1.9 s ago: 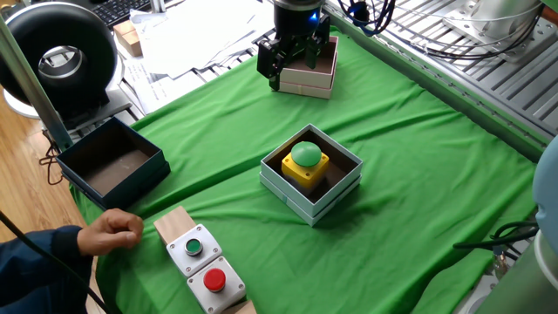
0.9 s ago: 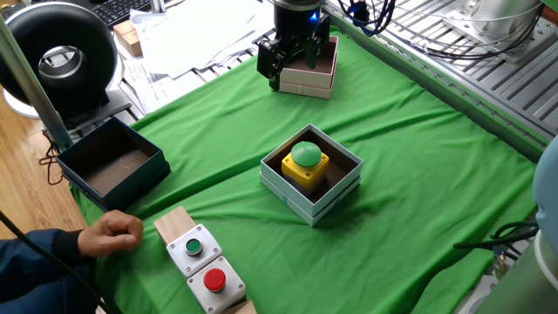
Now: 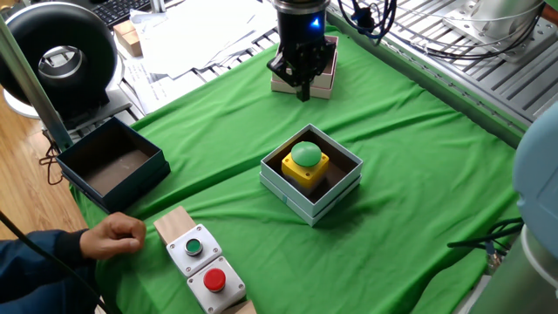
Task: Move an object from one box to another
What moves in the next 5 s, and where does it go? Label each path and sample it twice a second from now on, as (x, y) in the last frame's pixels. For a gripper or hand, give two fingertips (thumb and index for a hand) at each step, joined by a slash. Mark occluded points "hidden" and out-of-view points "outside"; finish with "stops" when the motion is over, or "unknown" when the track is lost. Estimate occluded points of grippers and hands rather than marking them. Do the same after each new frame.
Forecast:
yellow switch with green button: (305, 167) (305, 167) (305, 167) (305, 167) (305, 167) (318, 153) (328, 144) (336, 140) (336, 140) (336, 140) (340, 138)
light blue box: (311, 174) (311, 174) (311, 174) (311, 174) (311, 174) (324, 160) (333, 152) (340, 148) (340, 148) (340, 148) (344, 145)
hand on the left: (139, 245)/(139, 238) (139, 243)/(139, 237) (140, 246)/(139, 239) (141, 249)/(140, 241) (141, 252)/(140, 243) (142, 254)/(141, 245) (143, 254)/(142, 245) (146, 252)/(143, 243) (147, 256)/(145, 248) outside outside
hand on the right: outside outside outside outside (241, 201)/(251, 194) (269, 177)/(279, 169) (286, 171)/(296, 165) (295, 178)/(308, 174) (302, 277)/(315, 277) (314, 225)/(330, 216) (330, 184)/(346, 173)
gripper: (304, 99)/(304, 99) (305, 101)/(306, 101) (306, 101)/(307, 100) (308, 94)/(309, 93) (308, 88)/(309, 88) (304, 84)/(304, 83) (305, 86)/(306, 85) (320, 87)/(321, 87) (331, 105)/(340, 90) (334, 121)/(346, 94) (334, 127)/(345, 100)

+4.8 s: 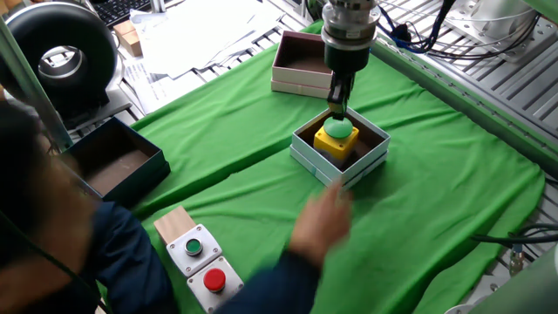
yellow switch with green button: (336, 140) (346, 135) (355, 130) (359, 128) stops
light blue box: (340, 148) (350, 141) (359, 135) stops
hand on the right: (321, 194)/(338, 180) (343, 170)/(357, 163) (355, 155)/(368, 151) (341, 186)/(355, 183) (316, 250)/(330, 257) stops
gripper: (334, 126)/(345, 98) (334, 127)/(344, 100) (336, 124)/(345, 95) (339, 121)/(347, 92) (341, 118)/(351, 89) (345, 113)/(354, 85) (348, 118)/(359, 92) (347, 123)/(361, 100) (346, 125)/(359, 101) (344, 128)/(357, 104) (343, 128)/(357, 105)

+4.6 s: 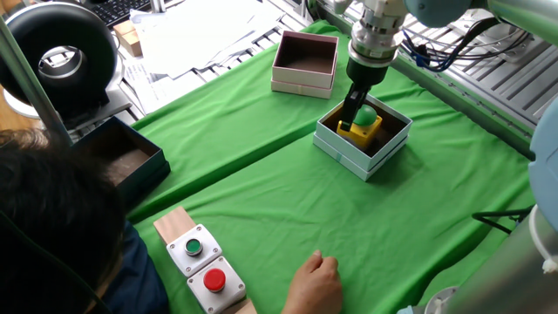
yellow switch with green button: (359, 128) (360, 128) (360, 128) (361, 127) (364, 127) (365, 120) (366, 112) (357, 85) (348, 58) (330, 41) (316, 40)
gripper: (344, 128)/(357, 104) (343, 128)/(357, 105) (342, 128)/(355, 105) (343, 127)/(352, 111) (351, 120)/(351, 120) (351, 116)/(352, 116) (354, 104)/(354, 104) (352, 78)/(352, 78) (335, 56)/(335, 55) (313, 35)/(313, 35) (297, 34)/(297, 33)

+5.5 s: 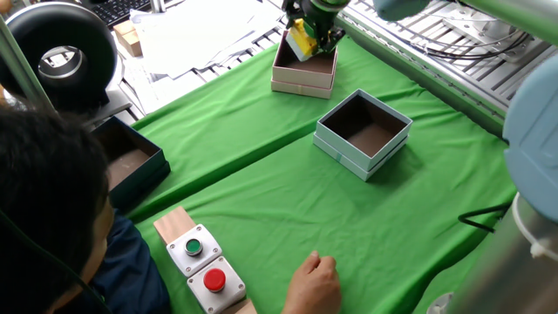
yellow switch with green button: (303, 39) (300, 40) (298, 43) (300, 48) (301, 49) (302, 50) (305, 50) (306, 51) (303, 52) (302, 55) (302, 58)
gripper: (297, 37)/(297, 37) (294, 40)/(294, 39) (294, 44)/(294, 43) (303, 56)/(292, 45) (309, 58)/(292, 44) (311, 58)/(292, 43) (315, 60)/(292, 44) (320, 59)/(296, 43) (315, 60)/(290, 45) (313, 64)/(289, 51) (313, 66)/(290, 54)

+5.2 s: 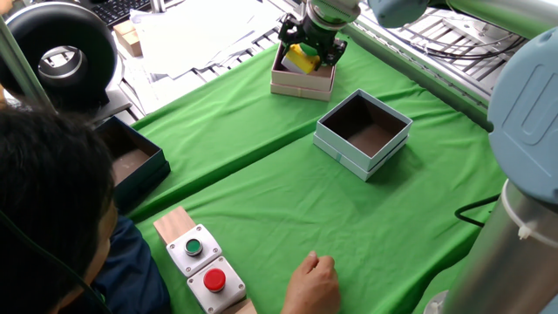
yellow switch with green button: (302, 58) (301, 61) (300, 63) (300, 67) (300, 68) (299, 69) (299, 71) (302, 75) (305, 78) stops
pink box: (304, 68) (303, 71) (303, 73) (303, 76) (303, 77) (303, 79) (302, 81) stops
gripper: (313, 67)/(289, 54) (311, 69)/(288, 58) (311, 71)/(289, 60) (306, 75)/(292, 67) (307, 76)/(292, 68) (298, 73)/(298, 73) (298, 77)/(297, 77) (300, 81)/(300, 80) (304, 83)/(303, 83) stops

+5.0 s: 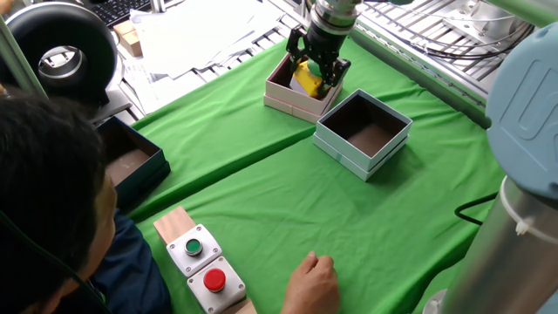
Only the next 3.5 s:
yellow switch with green button: (308, 78) (302, 71) (299, 69) (295, 73) (291, 78) stops
gripper: (306, 83)/(306, 83) (301, 75)/(301, 75) (309, 77)/(287, 62) (310, 76)/(281, 61) (306, 74)/(287, 65) (307, 64)/(307, 63) (318, 59)/(318, 59) (321, 63)/(321, 63)

